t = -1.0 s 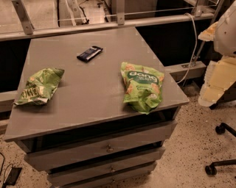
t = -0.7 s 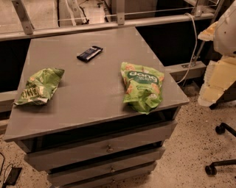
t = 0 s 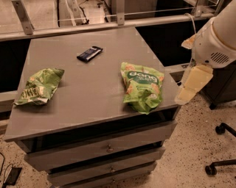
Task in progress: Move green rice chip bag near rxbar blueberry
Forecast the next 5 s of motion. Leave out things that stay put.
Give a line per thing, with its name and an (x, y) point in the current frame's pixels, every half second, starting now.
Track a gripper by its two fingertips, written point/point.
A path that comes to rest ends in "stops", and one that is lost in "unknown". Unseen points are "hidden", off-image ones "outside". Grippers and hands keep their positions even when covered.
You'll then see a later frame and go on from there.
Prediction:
green rice chip bag: (142, 87) (142, 87) (142, 87) (142, 87) (141, 87) (140, 87) (140, 86) (138, 71) (136, 54) (131, 41) (124, 30)
robot gripper: (179, 102)/(183, 45) (167, 105)/(174, 55) (162, 108)/(169, 62) (152, 113)/(159, 67) (144, 112)/(150, 74) (138, 109)/(143, 81) (136, 105)/(140, 88) (138, 88)/(141, 73) (137, 70)/(140, 57) (131, 56)/(134, 44) (125, 44)/(127, 33)

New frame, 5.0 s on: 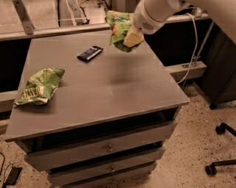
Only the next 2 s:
green rice chip bag: (124, 30) (120, 35) (117, 39) (116, 43) (114, 52)
robot gripper: (125, 44)/(127, 33) (120, 46)/(123, 37) (116, 49)/(119, 40) (116, 51)/(119, 40) (115, 55)/(119, 40)

